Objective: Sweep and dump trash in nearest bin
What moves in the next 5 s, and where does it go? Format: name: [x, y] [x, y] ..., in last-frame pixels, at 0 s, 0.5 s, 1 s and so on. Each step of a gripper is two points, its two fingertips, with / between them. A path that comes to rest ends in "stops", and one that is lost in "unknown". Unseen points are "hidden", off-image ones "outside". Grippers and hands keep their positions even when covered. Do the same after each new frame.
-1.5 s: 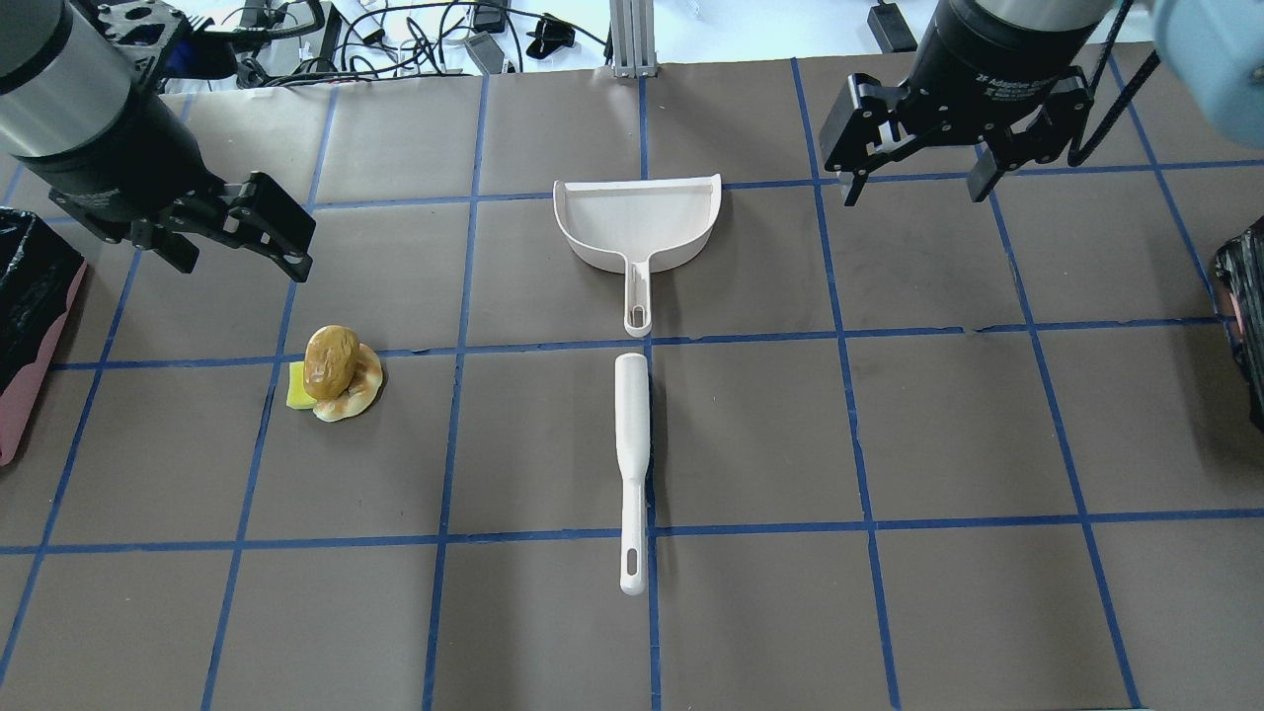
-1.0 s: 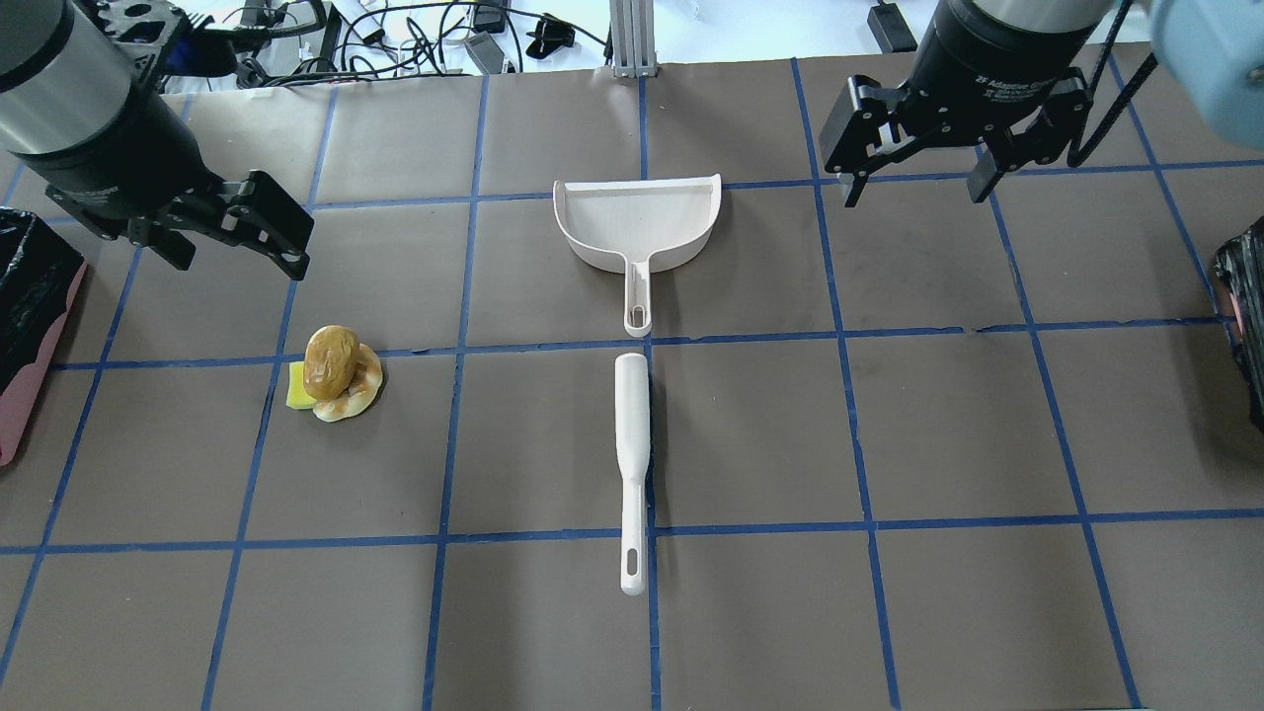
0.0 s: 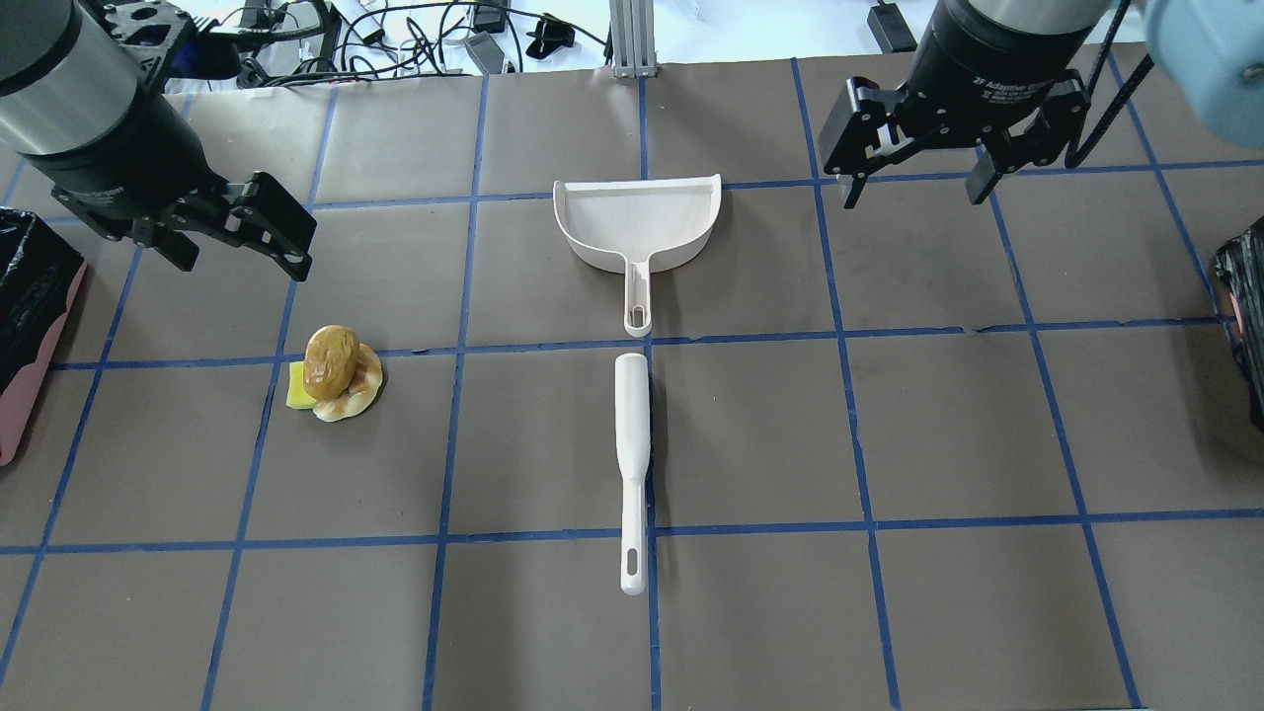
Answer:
robot's left gripper: [200, 263]/[305, 272] [203, 266]/[307, 275] [204, 266]/[307, 275] [210, 249]/[311, 258] [242, 211]/[337, 215] [311, 165]/[400, 168] [429, 172]/[510, 175] [511, 201]/[587, 199] [571, 226]/[643, 221] [590, 266]/[658, 263] [593, 297]/[658, 296]
robot's right gripper: [850, 199]/[967, 196] [850, 202]/[966, 199] [848, 214]/[963, 211] [834, 223]/[948, 220] [720, 333]/[828, 323] [632, 472]/[726, 457] [609, 552]/[693, 542] [600, 569]/[670, 561] [618, 572]/[655, 568] [625, 571]/[650, 569] [641, 584]/[668, 588]

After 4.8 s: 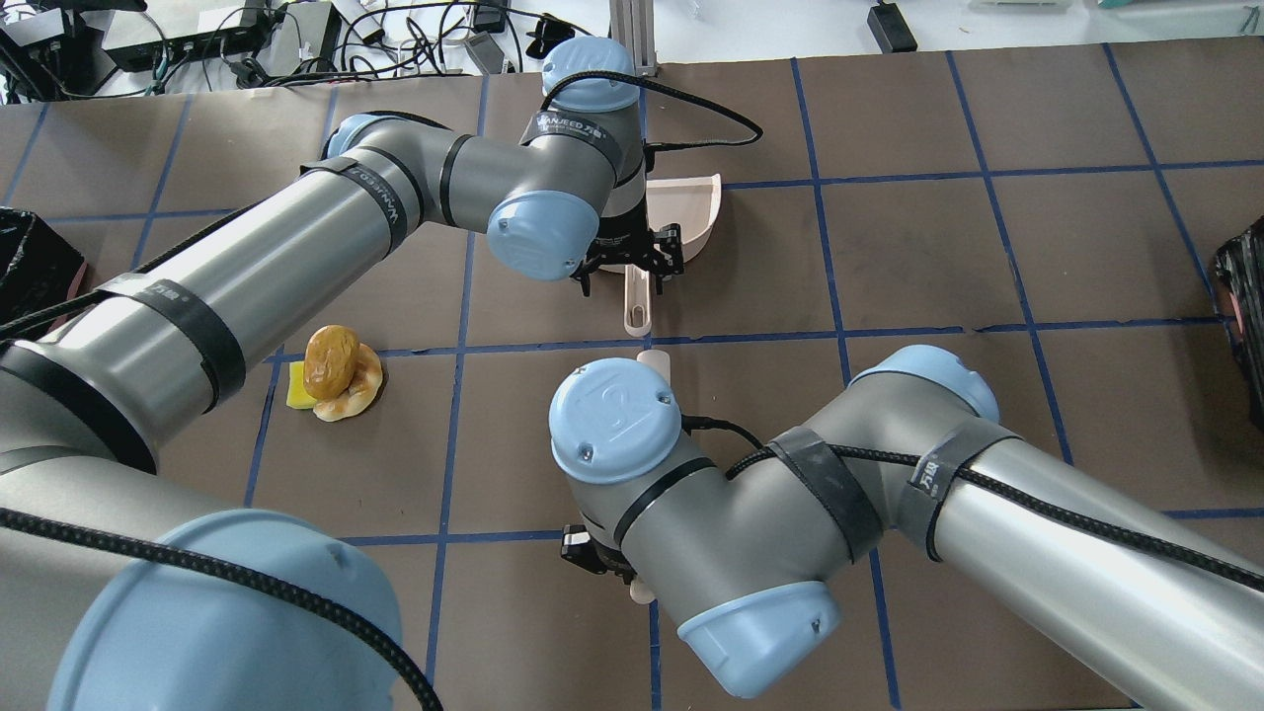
white dustpan: [638, 233] [638, 226] [638, 219] [638, 211] [561, 182] [482, 161] [396, 184] [307, 226] [221, 269] [197, 304] [173, 340]
white hand brush: [648, 468] [669, 474] [691, 480] [712, 486] [713, 484] [711, 482] [711, 482] [708, 476] [704, 469] [661, 431] [618, 393]
robot's left gripper: [591, 291]/[657, 289] [599, 302]/[656, 301] [618, 302]/[642, 301] [603, 282]/[628, 285] [496, 245]/[520, 253] [389, 217]/[410, 231] [281, 226]/[296, 244] [182, 253]/[189, 274] [83, 282]/[84, 305] [26, 309]/[20, 334] [25, 323]/[15, 348]
robot's right gripper: [633, 576]/[659, 578] [646, 585]/[670, 597] [646, 579]/[668, 594] [645, 579]/[667, 594] [645, 578]/[667, 593] [643, 574]/[665, 589] [642, 574]/[665, 589] [642, 573]/[665, 588] [636, 563]/[658, 578] [630, 559]/[653, 573] [573, 485]/[594, 499]

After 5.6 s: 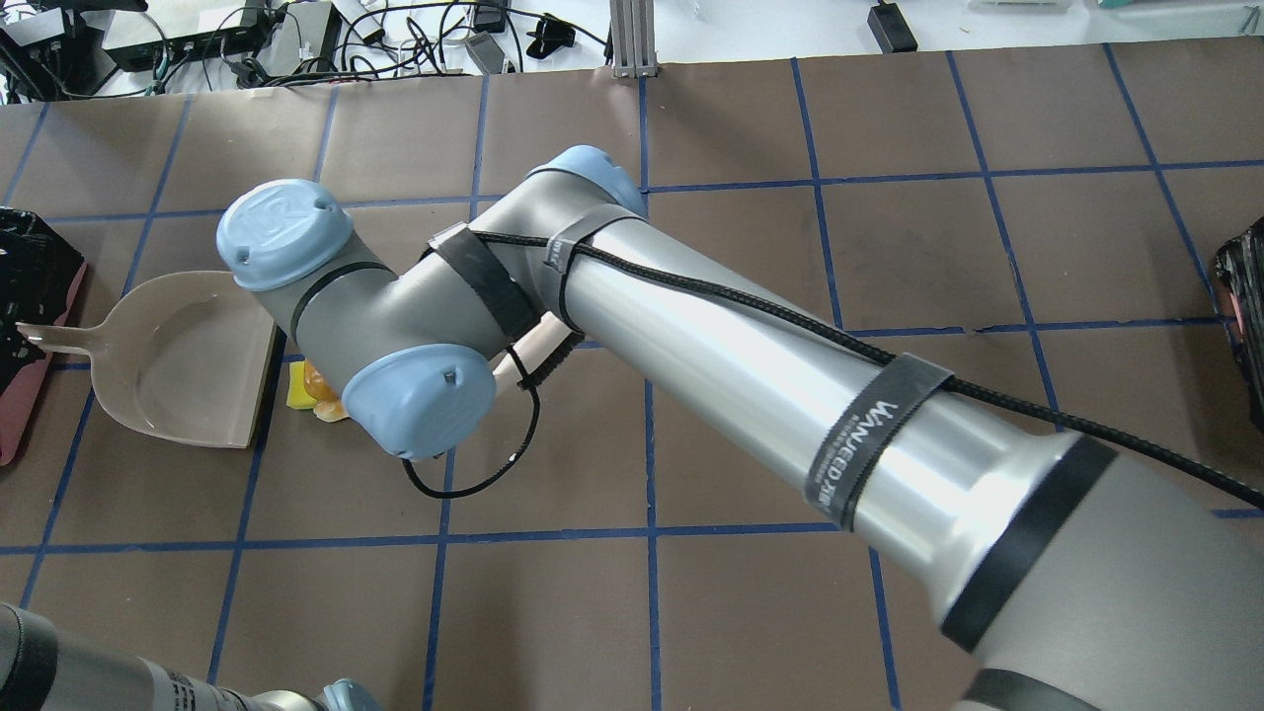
white dustpan: [174, 357] [183, 357] [193, 360] [203, 363] [203, 363] [203, 363] [203, 360] [207, 356] [215, 346] [189, 324] [124, 290]
white hand brush: [502, 375] [417, 426] [383, 438] [354, 446] [320, 441] [292, 418] [294, 404] [313, 405] [397, 396] [498, 395] [600, 393]
brown bread roll: [330, 361] hidden hidden [328, 369] [303, 378] hidden hidden hidden hidden [201, 350] [139, 321]
pale curved croissant: [352, 385] [352, 385] [351, 385] [350, 385] [322, 369] hidden hidden hidden hidden [231, 310] [173, 279]
yellow sponge: [306, 385] hidden hidden [306, 385] hidden [207, 348] hidden hidden hidden [162, 328] [99, 300]
robot's left gripper: [47, 332]/[38, 355] [67, 339]/[60, 361] [90, 343]/[83, 365] [106, 351]/[99, 373] [106, 351]/[99, 373] [104, 351]/[97, 373] [107, 350]/[100, 372] [113, 348]/[107, 370] [109, 338]/[104, 361] [66, 316]/[62, 339] [2, 292]/outside
robot's right gripper: [427, 436]/[443, 451] [344, 471]/[357, 486] [308, 486]/[320, 501] [288, 492]/[301, 506] [269, 510]/[288, 519] [259, 508]/[283, 506] [265, 495]/[289, 488] [293, 494]/[317, 490] [367, 484]/[390, 483] [488, 493]/[511, 492] [606, 495]/[631, 493]

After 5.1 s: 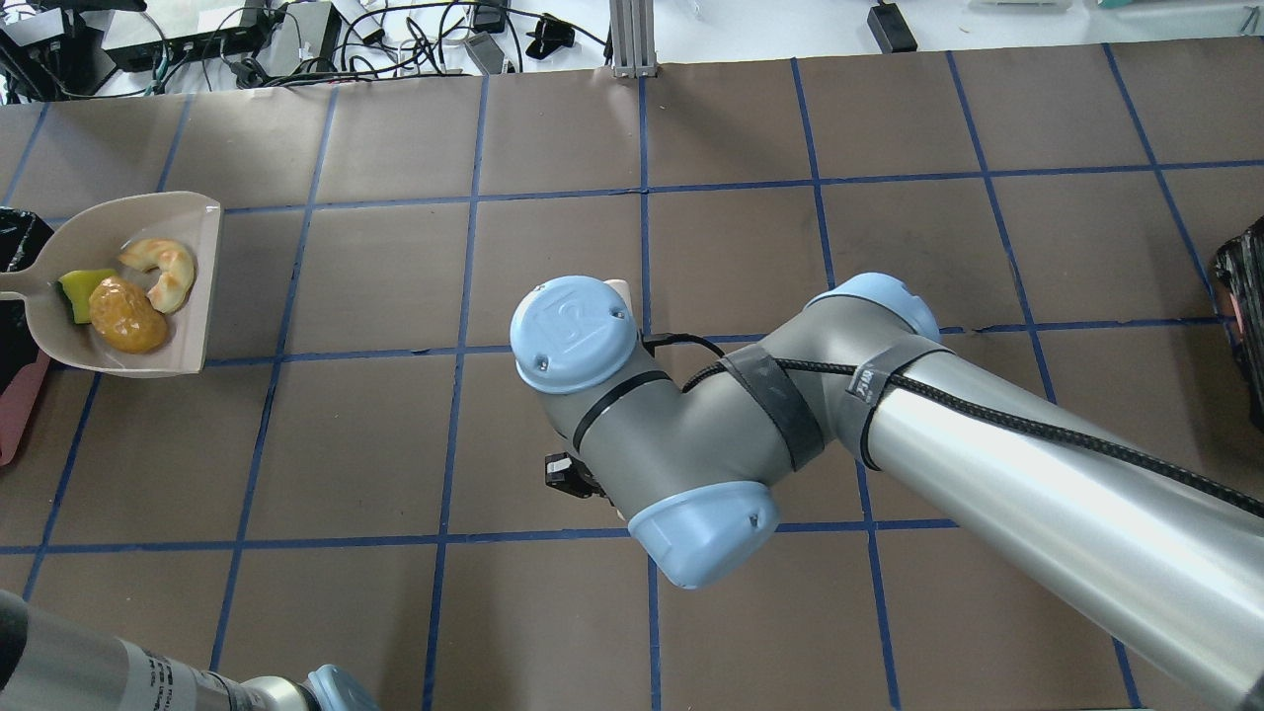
white dustpan: [113, 284] [35, 250] hidden hidden hidden hidden hidden hidden hidden hidden hidden
white hand brush: [618, 393] [637, 412] [645, 426] [646, 439] [648, 451] [648, 459] stops
brown bread roll: [126, 316] [46, 284] hidden hidden hidden hidden hidden hidden hidden hidden hidden
pale curved croissant: [162, 273] [81, 237] hidden hidden hidden hidden hidden hidden hidden hidden hidden
robot's right gripper: [618, 498]/[643, 495] [638, 508]/[663, 507] [631, 535]/[656, 538] [630, 549]/[655, 552] [631, 551]/[655, 554] [626, 546]/[661, 550] [608, 505]/[692, 510] [592, 413]/[688, 410] [594, 363]/[707, 355] [729, 267]/[842, 254] [840, 216]/[954, 200]

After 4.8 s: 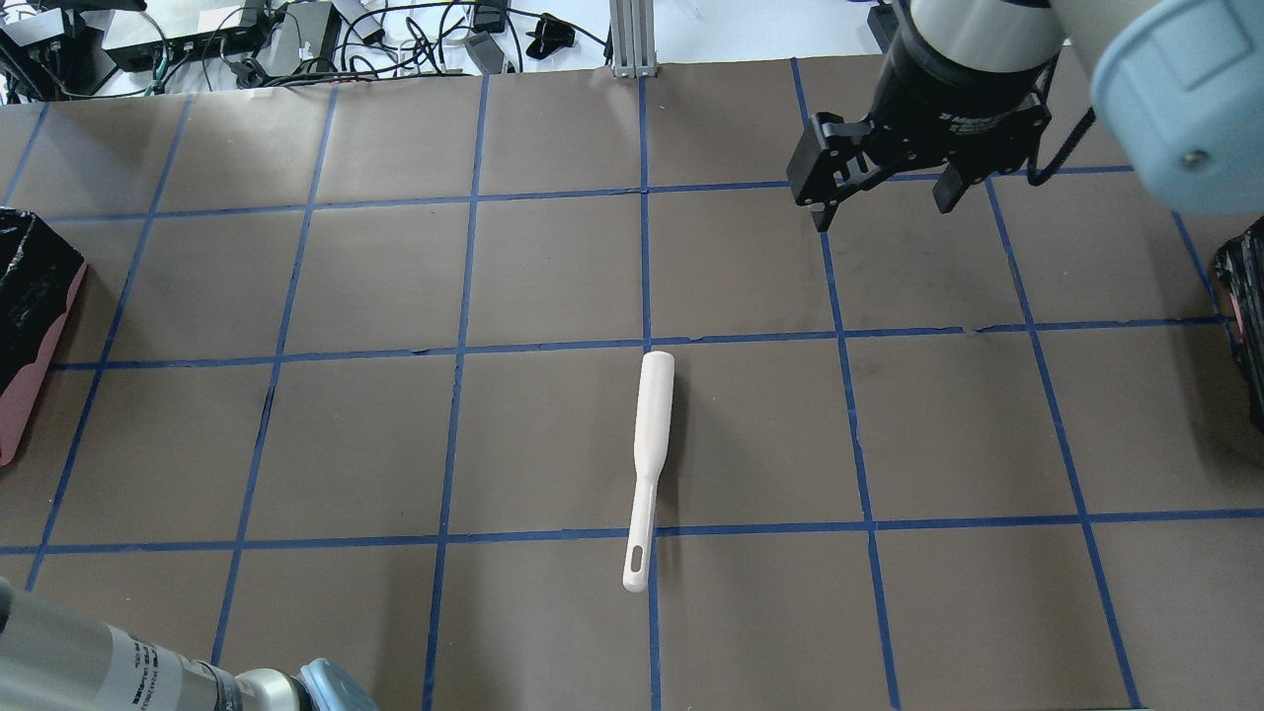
white dustpan: hidden hidden [152, 75] [218, 80] [357, 94] [466, 120] [552, 152] [605, 173] [629, 191] [635, 202] [636, 210]
robot's left gripper: outside outside outside [102, 161]/[126, 175] [279, 171]/[306, 180] [400, 208]/[426, 213] [491, 232]/[518, 236] [560, 245]/[586, 247] [598, 257]/[624, 257] [607, 272]/[632, 272] [611, 276]/[636, 276]
robot's right gripper: [822, 221]/[935, 206] [846, 212]/[960, 197] [848, 210]/[961, 193] [844, 207]/[956, 190] [837, 191]/[945, 175] [831, 181]/[937, 165] [830, 184]/[935, 169] [827, 174]/[931, 159] [826, 167]/[930, 151] [824, 161]/[928, 146] [823, 155]/[927, 140]

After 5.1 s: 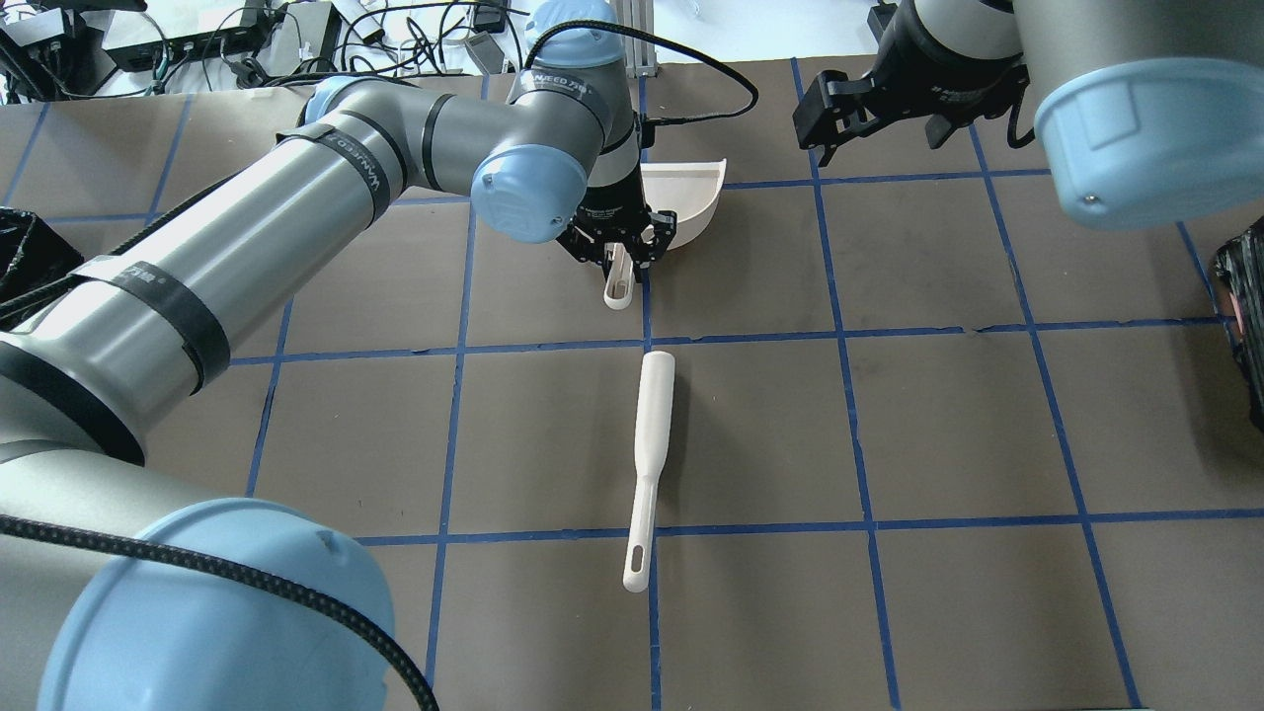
robot's left gripper: [613, 277]/[638, 277] [618, 282]/[642, 282] [623, 288]/[650, 288] [599, 275]/[670, 276] [569, 242]/[644, 246] [483, 212]/[561, 215] [368, 203]/[452, 203] [241, 205]/[335, 199] [181, 202]/[280, 192] [290, 256]/[391, 245] [303, 298]/[406, 300]

